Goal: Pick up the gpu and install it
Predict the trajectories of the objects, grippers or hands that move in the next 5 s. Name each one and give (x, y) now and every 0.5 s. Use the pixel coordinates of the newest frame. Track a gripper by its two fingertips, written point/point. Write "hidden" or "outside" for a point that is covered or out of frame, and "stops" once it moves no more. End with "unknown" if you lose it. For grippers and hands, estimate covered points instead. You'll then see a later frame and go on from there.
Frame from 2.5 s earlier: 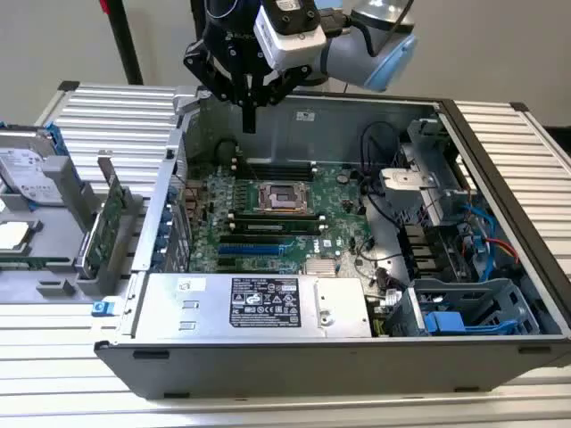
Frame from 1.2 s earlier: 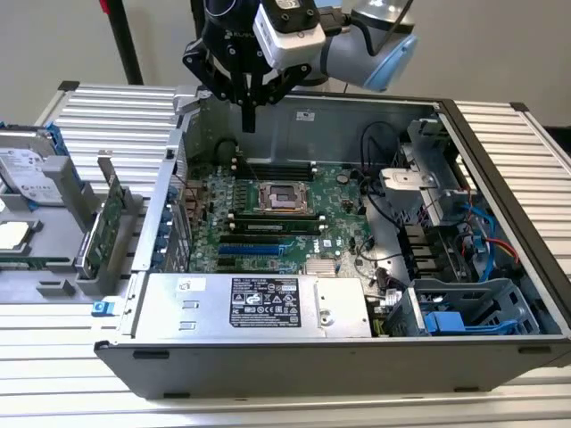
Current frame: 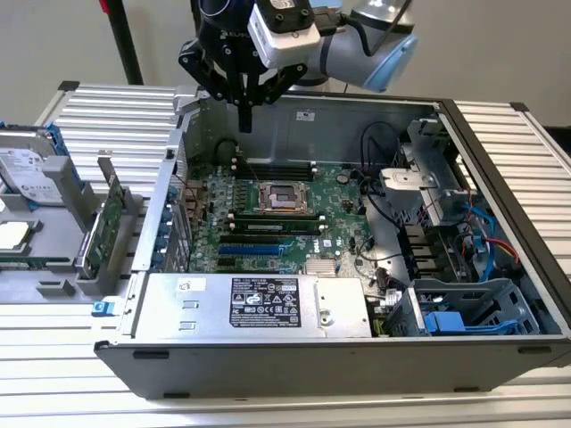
gripper: (244, 149)/(244, 149) (243, 149)/(243, 149) (243, 149)/(243, 149) (241, 149)/(241, 149) (237, 149)/(237, 149) (232, 149)/(232, 149) (227, 149)/(227, 149) (223, 149)/(223, 149) (219, 149)/(219, 149) (214, 149)/(214, 149) (210, 149)/(210, 149)

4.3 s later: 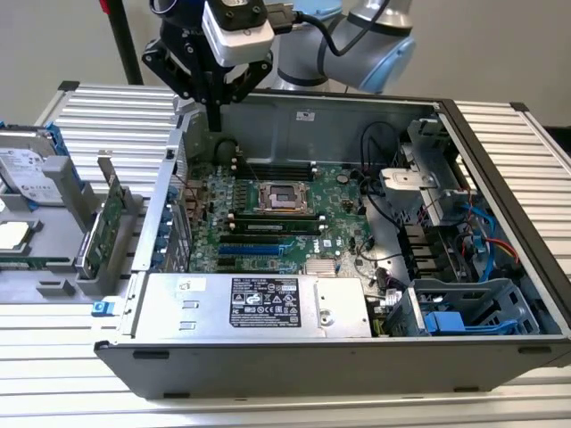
gripper: (216, 149)/(216, 149) (211, 149)/(211, 149) (208, 149)/(208, 149) (203, 149)/(203, 149) (199, 149)/(199, 149) (195, 149)/(195, 149) (190, 149)/(190, 149) (185, 150)/(185, 150) (180, 150)/(180, 150) (176, 150)/(176, 150) (170, 150)/(170, 150)

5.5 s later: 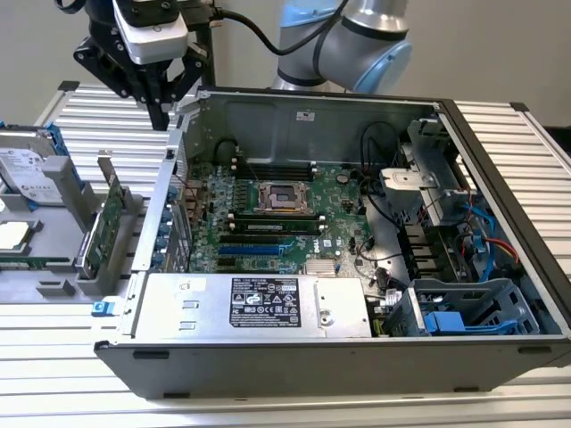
gripper: (166, 150)/(166, 150) (161, 150)/(161, 150) (156, 151)/(156, 151) (151, 152)/(151, 152) (146, 153)/(146, 153) (141, 154)/(141, 154) (135, 155)/(135, 155) (130, 156)/(130, 156) (124, 157)/(124, 157) (118, 158)/(118, 158) (112, 159)/(112, 159)

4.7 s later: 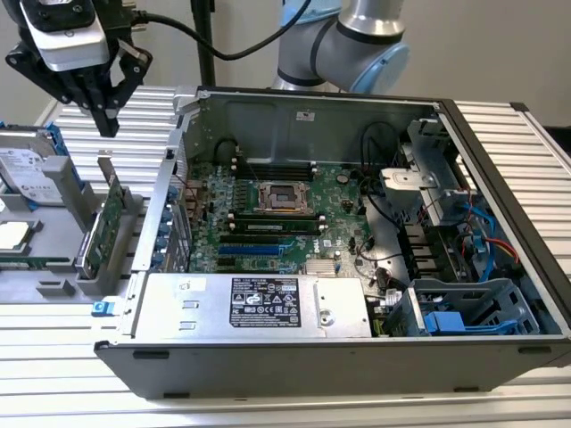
gripper: (116, 158)/(116, 158) (109, 159)/(109, 159) (103, 160)/(103, 160) (96, 162)/(96, 162) (90, 163)/(90, 163) (86, 164)/(86, 164) (82, 166)/(82, 166) (78, 167)/(78, 167) (73, 167)/(73, 167) (68, 167)/(68, 167) (63, 167)/(63, 167)

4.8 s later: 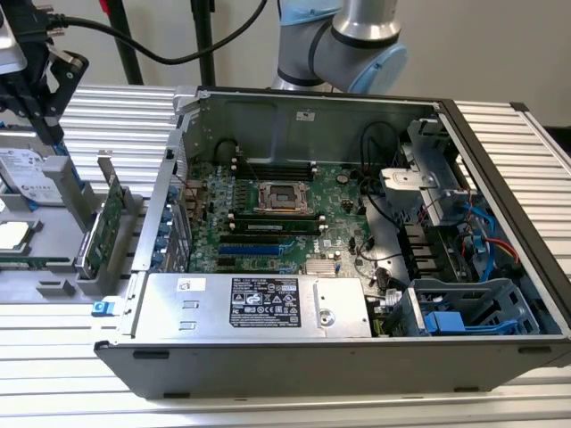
gripper: (65, 167)/(65, 167) (62, 167)/(62, 167) (62, 167)/(62, 167) (62, 167)/(62, 167) (62, 167)/(62, 167) (72, 165)/(50, 165) (98, 160)/(16, 158) stops

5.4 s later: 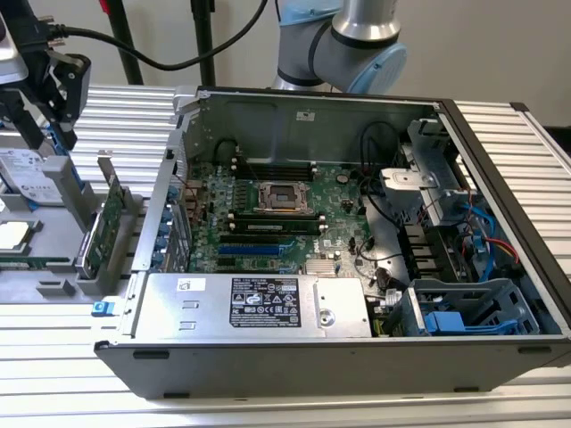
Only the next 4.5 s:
gripper: (100, 164)/(19, 163) (101, 167)/(20, 166) (102, 169)/(22, 168) (103, 172)/(24, 171) (104, 174)/(25, 174) (105, 177)/(27, 177) (106, 180)/(28, 180) (107, 183)/(29, 183) (108, 185)/(30, 185) (108, 188)/(31, 187)

